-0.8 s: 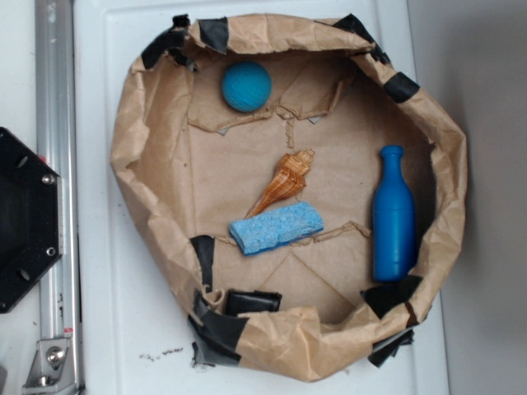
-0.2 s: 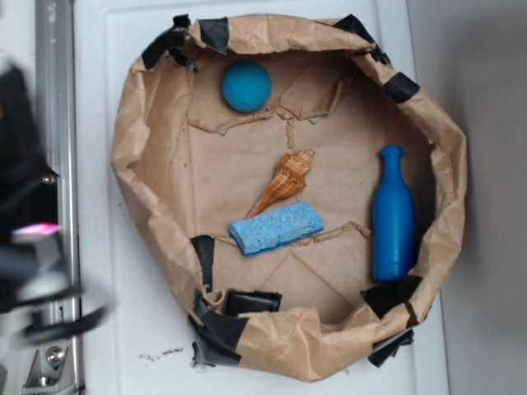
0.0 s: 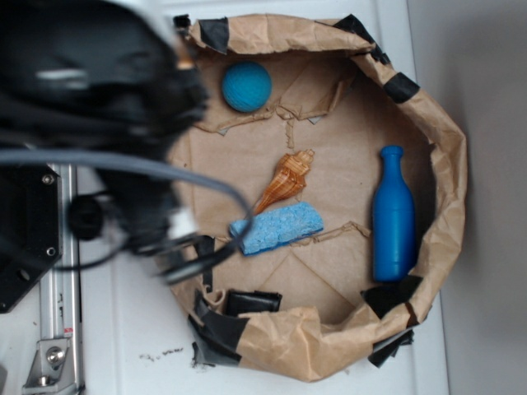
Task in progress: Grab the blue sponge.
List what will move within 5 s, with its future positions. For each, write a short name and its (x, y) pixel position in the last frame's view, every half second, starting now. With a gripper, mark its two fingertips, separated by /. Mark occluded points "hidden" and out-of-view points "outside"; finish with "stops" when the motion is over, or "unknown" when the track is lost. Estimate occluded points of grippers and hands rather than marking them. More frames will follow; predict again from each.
blue sponge: (276, 227) (275, 226) (269, 222) (263, 218) (282, 184) hidden hidden (264, 176) (251, 175) (245, 173) (245, 171)
orange spiral seashell: (283, 180) (283, 180) hidden hidden hidden hidden hidden hidden (310, 129) (313, 131) (316, 132)
black robot gripper: (140, 165)/(163, 225) (258, 160)/(285, 218) (260, 172)/(279, 229) (262, 183)/(273, 239) (286, 152)/(281, 217) (285, 154)/(277, 217) (281, 151)/(272, 214) (272, 149)/(263, 210) (260, 151)/(250, 206) (254, 151)/(244, 199) (253, 151)/(243, 193)

